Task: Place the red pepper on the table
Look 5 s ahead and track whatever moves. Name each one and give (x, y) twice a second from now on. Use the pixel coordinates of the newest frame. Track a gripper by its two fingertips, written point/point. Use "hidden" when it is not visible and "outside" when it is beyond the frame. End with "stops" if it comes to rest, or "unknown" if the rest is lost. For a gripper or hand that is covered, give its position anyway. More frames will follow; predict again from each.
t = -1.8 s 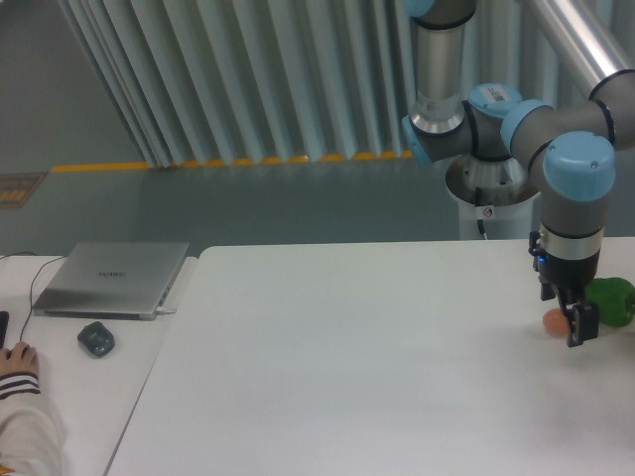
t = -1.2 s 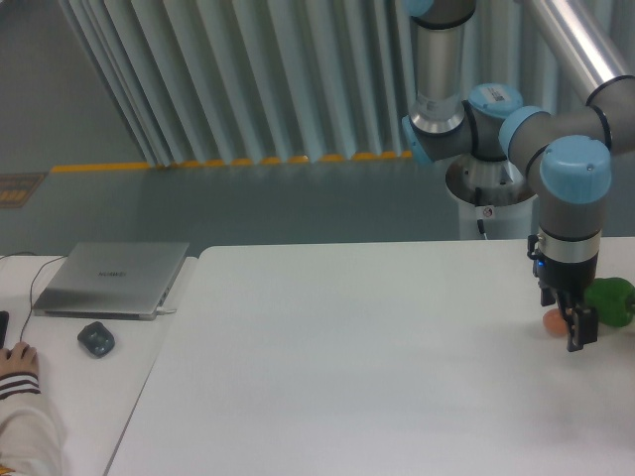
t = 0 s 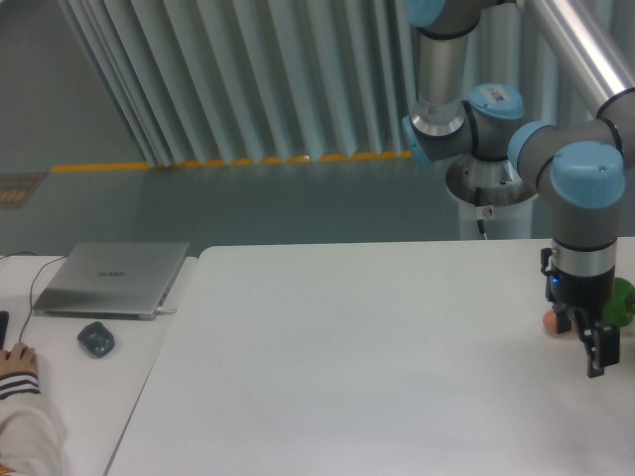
gripper: (596, 371)/(564, 331) (620, 376)/(587, 334) (611, 343)/(578, 302) outside outside outside outside outside outside outside outside

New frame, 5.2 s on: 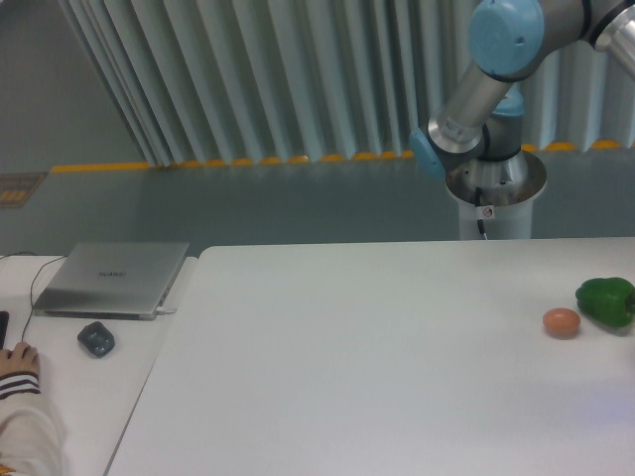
red pepper: hidden hidden hidden hidden hidden hidden (587, 329) (558, 352) (547, 361) (539, 364) (522, 368)
gripper: outside outside outside outside outside outside (611, 323)/(593, 300) (558, 361)/(539, 341) (556, 368)/(538, 350) (554, 373)/(531, 348) (562, 376)/(525, 336)

